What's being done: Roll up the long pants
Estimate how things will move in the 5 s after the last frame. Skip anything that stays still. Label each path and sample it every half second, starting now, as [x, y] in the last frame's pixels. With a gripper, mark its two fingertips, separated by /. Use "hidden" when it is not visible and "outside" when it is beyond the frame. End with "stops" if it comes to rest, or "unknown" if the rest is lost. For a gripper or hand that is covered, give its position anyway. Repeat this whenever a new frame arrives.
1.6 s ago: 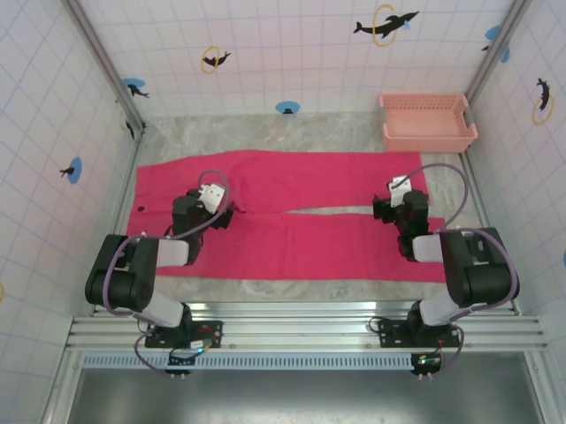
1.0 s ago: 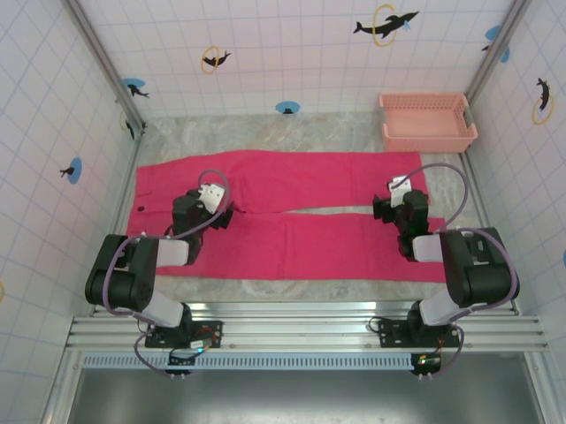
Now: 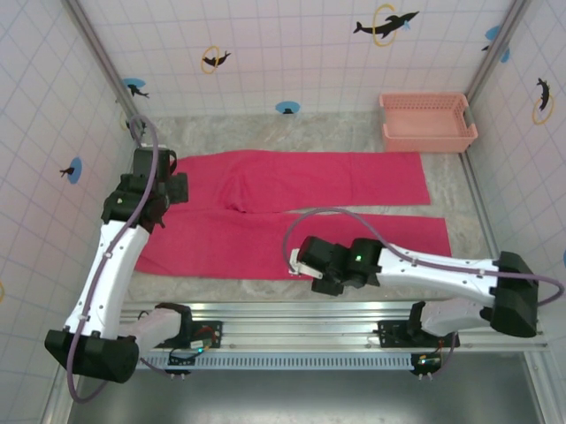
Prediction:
pink long pants: [287, 217] [287, 217] [287, 217] [287, 217] [288, 215] [287, 213] [287, 211] [288, 207] [287, 200] [285, 196] [283, 196]
robot's left gripper: [137, 182]/[176, 181] [134, 180]/[173, 181] [131, 181]/[171, 184] [131, 186]/[170, 190] [165, 200]/[191, 214] [204, 212]/[222, 232] [215, 221]/[231, 242] [218, 231]/[218, 231] [213, 167]/[213, 167] [212, 152]/[213, 154] [212, 149]/[223, 161]
robot's right gripper: [318, 282]/[323, 257] [309, 295]/[311, 280] [303, 284]/[305, 273] [300, 269]/[301, 267] [295, 239]/[295, 239] [290, 221]/[290, 221] [293, 210]/[293, 209] [293, 204]/[294, 203] [295, 192]/[295, 192] [301, 168]/[305, 167] [336, 183]/[348, 176]

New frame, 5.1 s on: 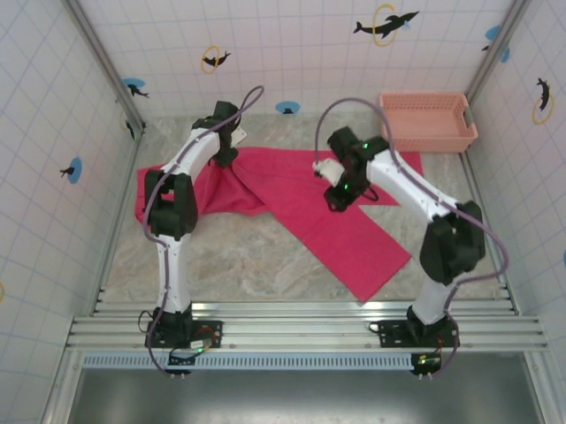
pink long pants: [283, 196] [282, 194] [282, 193] [281, 191] [279, 186] [277, 184] stops
robot's left gripper: [212, 149]/[224, 161] [205, 150]/[226, 167] [198, 145]/[220, 164] [189, 155]/[211, 176] [168, 190]/[188, 213] [164, 213]/[186, 234] [178, 221]/[193, 237] [173, 227]/[177, 231] [174, 207]/[175, 208] [143, 172]/[144, 172] [147, 165]/[149, 166]
robot's right gripper: [332, 208]/[343, 197] [335, 270]/[343, 257] [336, 274]/[342, 266] [349, 231]/[350, 231] [346, 191]/[346, 191] [364, 171]/[364, 171] [367, 168]/[368, 168] [372, 166]/[372, 166] [376, 165]/[377, 165] [385, 166]/[385, 166] [384, 149]/[386, 149]

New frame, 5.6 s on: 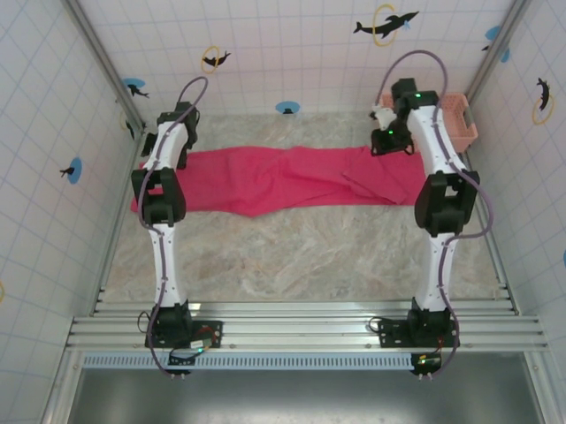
pink long pants: [275, 179] [275, 179] [275, 179] [275, 179] [276, 179] [281, 179] [283, 181] [283, 181] [283, 181] [283, 181] [297, 187]
robot's left gripper: [144, 155]/[168, 166] [169, 179]/[197, 188] [173, 189]/[201, 197] [172, 186]/[201, 195] [174, 185]/[202, 194] [184, 189]/[211, 200] [196, 183]/[221, 197] [228, 178]/[254, 189] [264, 180]/[291, 182] [269, 182]/[296, 181] [277, 194]/[303, 189]
robot's right gripper: [373, 154]/[384, 151] [335, 170]/[345, 165] [341, 175]/[350, 170] [347, 176]/[354, 171] [370, 168]/[372, 167] [429, 142]/[435, 142] [441, 159]/[457, 161] [417, 203]/[432, 213] [417, 197]/[429, 210] [421, 195]/[422, 196] [452, 198]/[454, 199]

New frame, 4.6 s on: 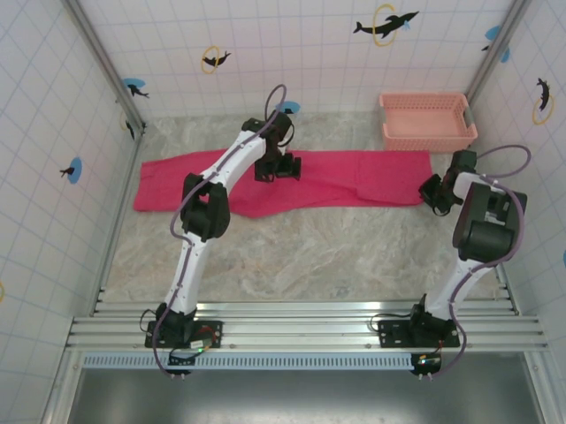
pink long pants: [283, 181] [301, 189] [319, 196] [313, 194] [292, 193] [281, 196] [278, 200] [278, 201] [278, 201] [278, 201] [286, 198]
robot's left gripper: [270, 182]/[298, 179] [281, 197]/[307, 190] [337, 209]/[361, 195] [275, 149]/[289, 126] [199, 208]/[220, 187] [177, 210]/[196, 188] [176, 209]/[195, 187] [178, 212]/[199, 192] [223, 212]/[250, 201] [230, 218]/[256, 206] [234, 205]/[259, 193]
robot's right gripper: [422, 196]/[423, 197] [460, 197]/[461, 199] [465, 146]/[467, 147] [375, 125]/[377, 125] [263, 139]/[264, 139] [223, 180]/[225, 180] [204, 210]/[214, 210] [246, 158]/[258, 158] [336, 184]/[350, 183] [339, 195]/[350, 195] [344, 204]/[346, 204]

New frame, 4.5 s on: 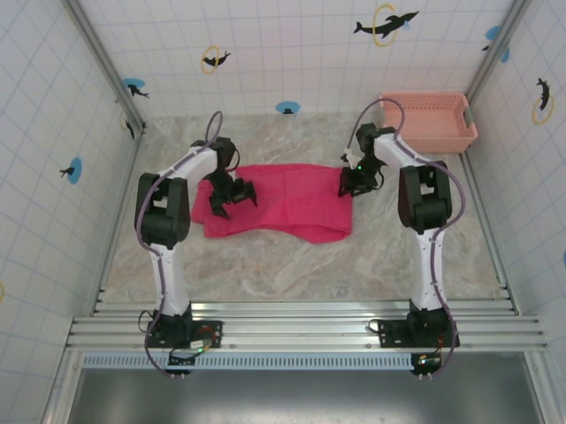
pink long pants: [278, 201] [286, 198] [293, 196] [299, 194] [296, 193] [294, 193] [291, 196] [291, 201] [292, 204] stops
robot's left gripper: [230, 218]/[256, 206] [233, 206]/[259, 194] [274, 165]/[291, 145] [287, 154]/[298, 132] [268, 143]/[275, 121] [254, 149]/[269, 133] [250, 186]/[275, 185] [262, 212]/[287, 213] [280, 233]/[296, 229] [285, 252]/[299, 245] [260, 190]/[282, 188]
robot's right gripper: [339, 195]/[350, 195] [344, 203]/[345, 204] [321, 245]/[322, 245] [301, 235]/[314, 232] [334, 259]/[338, 235] [324, 250]/[326, 228] [311, 247]/[311, 244] [308, 256]/[308, 255] [311, 254]/[311, 253] [311, 238]/[312, 236] [307, 231]/[308, 231]

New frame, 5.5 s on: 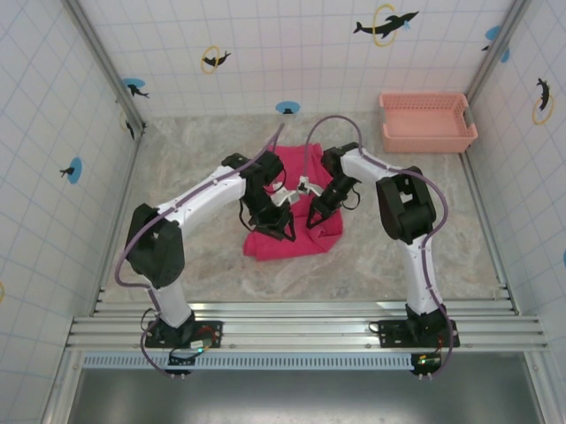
pink long pants: [294, 204] [298, 198] [301, 194] [302, 193] [299, 192] [299, 196] [300, 220] [302, 215] stops
robot's left gripper: [282, 239]/[293, 239] [272, 238]/[282, 238] [273, 229]/[285, 228] [273, 226]/[286, 227] [272, 228]/[285, 229] [269, 227]/[284, 229] [253, 198]/[274, 201] [253, 196]/[272, 200] [268, 217]/[285, 220] stops
robot's right gripper: [308, 226]/[309, 226] [315, 225]/[317, 224] [349, 214]/[356, 208] [330, 260]/[333, 239] [312, 239]/[312, 221] [308, 236]/[308, 233] [301, 253]/[302, 251] [304, 241]/[305, 241] [305, 237]/[306, 237] [318, 214]/[326, 209] [312, 245]/[319, 221]

